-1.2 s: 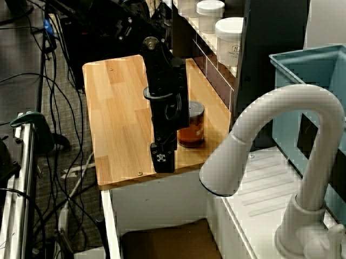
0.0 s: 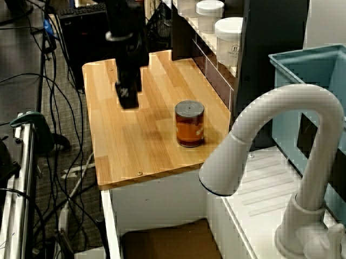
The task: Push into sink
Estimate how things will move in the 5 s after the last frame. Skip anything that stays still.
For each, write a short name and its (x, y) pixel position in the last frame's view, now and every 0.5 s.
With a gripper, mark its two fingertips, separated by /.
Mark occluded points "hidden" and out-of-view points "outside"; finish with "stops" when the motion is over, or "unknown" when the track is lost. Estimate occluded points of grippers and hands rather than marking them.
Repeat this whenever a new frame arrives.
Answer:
orange can: (190, 124) (190, 124) (190, 124) (190, 124) (192, 134) (193, 143) (195, 158) (194, 202) (193, 235) stops
black robot gripper: (130, 108)/(130, 105) (149, 110)/(149, 107) (168, 112)/(168, 109) (188, 115)/(188, 111) (191, 125)/(191, 122) (190, 132)/(190, 129) (190, 137)/(189, 133) (188, 154)/(187, 149) (180, 169)/(179, 164) (169, 172)/(169, 168) (169, 173)/(169, 168)

